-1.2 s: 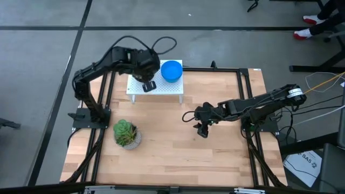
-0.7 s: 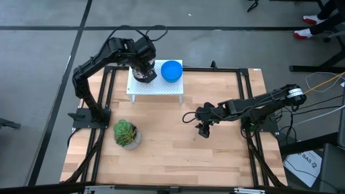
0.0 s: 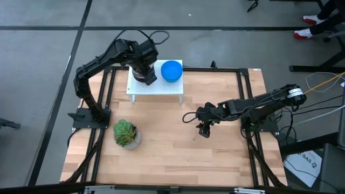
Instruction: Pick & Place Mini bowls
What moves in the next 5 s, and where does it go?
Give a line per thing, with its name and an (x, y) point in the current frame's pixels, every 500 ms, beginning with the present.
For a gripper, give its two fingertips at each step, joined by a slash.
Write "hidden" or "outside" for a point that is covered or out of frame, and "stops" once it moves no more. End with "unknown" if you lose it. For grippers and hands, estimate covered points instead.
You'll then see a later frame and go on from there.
robot's left gripper: (148, 72)/(149, 72) (146, 72)/(147, 73) (147, 73)/(148, 75) (146, 74)/(148, 78) (142, 74)/(143, 78) (145, 81)/(145, 86) (139, 92)/(140, 96) (140, 100)/(140, 103) (139, 107)/(139, 111) stops
robot's right gripper: (196, 127)/(198, 120) (195, 127)/(197, 120) (194, 127)/(196, 120) (194, 127)/(196, 120) (189, 125)/(192, 119) (191, 130)/(191, 123) (206, 121)/(205, 114) (214, 116)/(213, 109) (218, 113)/(217, 105) stops

